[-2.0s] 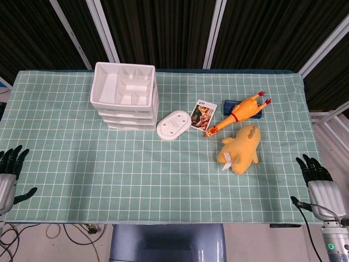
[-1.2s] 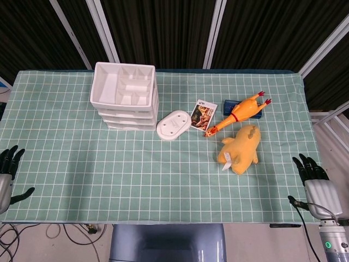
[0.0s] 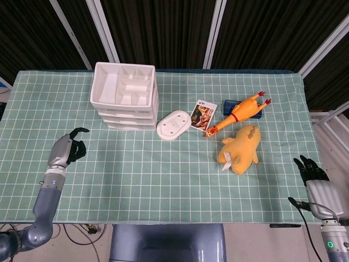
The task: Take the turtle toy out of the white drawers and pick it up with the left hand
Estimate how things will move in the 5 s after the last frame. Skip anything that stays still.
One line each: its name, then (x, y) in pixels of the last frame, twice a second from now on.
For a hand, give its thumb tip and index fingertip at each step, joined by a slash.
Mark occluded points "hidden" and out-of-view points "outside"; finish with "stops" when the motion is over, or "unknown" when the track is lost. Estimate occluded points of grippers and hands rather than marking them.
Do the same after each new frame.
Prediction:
left hand: (81, 142)/(88, 131) (105, 141)/(106, 126) (122, 140)/(122, 128) (130, 138)/(130, 128) (134, 137)/(134, 128) (136, 137)/(137, 129) (138, 135)/(140, 127) (138, 136)/(140, 128) (140, 140)/(144, 132) (139, 146)/(144, 137) (135, 145)/(140, 134)

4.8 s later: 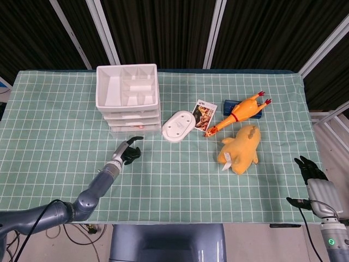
pink and brown turtle toy: (136, 122) (136, 122) (136, 122) (136, 127) (135, 135) (134, 141) stops
clear plastic drawer: (135, 121) (135, 121) (135, 121) (135, 126) (134, 134) (133, 141) stops
left hand: (138, 148)/(143, 138) (130, 141)/(135, 128) (122, 141)/(127, 130) (118, 144)/(123, 136) (113, 151)/(120, 145) (113, 159)/(118, 151) (116, 161)/(117, 143) (117, 150)/(118, 130) (120, 148)/(121, 134) (125, 150)/(127, 136) (127, 151)/(130, 137)

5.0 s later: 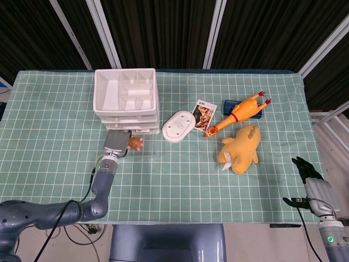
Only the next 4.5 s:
pink and brown turtle toy: (134, 142) (134, 143) (135, 146) (135, 148) (138, 147) (132, 160) (126, 174) (125, 179) stops
left hand: (127, 151)/(130, 137) (128, 150)/(131, 137) (129, 151)/(133, 140) (130, 152)/(133, 142) (132, 151)/(135, 141) (126, 164)/(130, 153) (120, 178)/(125, 167) (115, 181)/(121, 162) (96, 176)/(101, 141) (49, 182)/(43, 144)

